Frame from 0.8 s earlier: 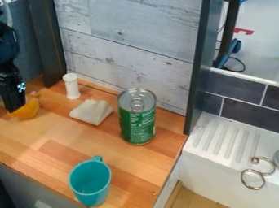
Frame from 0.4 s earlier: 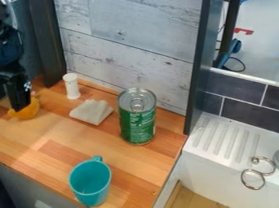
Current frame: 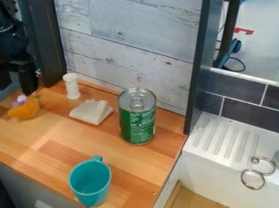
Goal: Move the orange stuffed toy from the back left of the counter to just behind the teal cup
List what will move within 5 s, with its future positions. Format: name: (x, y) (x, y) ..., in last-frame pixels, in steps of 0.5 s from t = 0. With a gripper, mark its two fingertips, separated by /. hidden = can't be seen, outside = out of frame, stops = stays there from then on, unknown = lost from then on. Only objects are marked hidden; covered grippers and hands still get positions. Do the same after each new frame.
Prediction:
orange stuffed toy: (24, 107) (23, 107) (23, 106) (22, 106) (21, 109) (17, 108) (21, 120) (35, 139) (45, 143) (52, 145) (59, 146)
black robot gripper: (29, 94)/(3, 88) (33, 97)/(6, 92) (38, 101)/(10, 95) (42, 105)/(14, 98) (40, 111)/(15, 104) (36, 112)/(13, 105) (40, 126)/(19, 116) (53, 146)/(34, 133) (58, 146)/(39, 133) (54, 135)/(33, 124) (51, 125)/(27, 115)

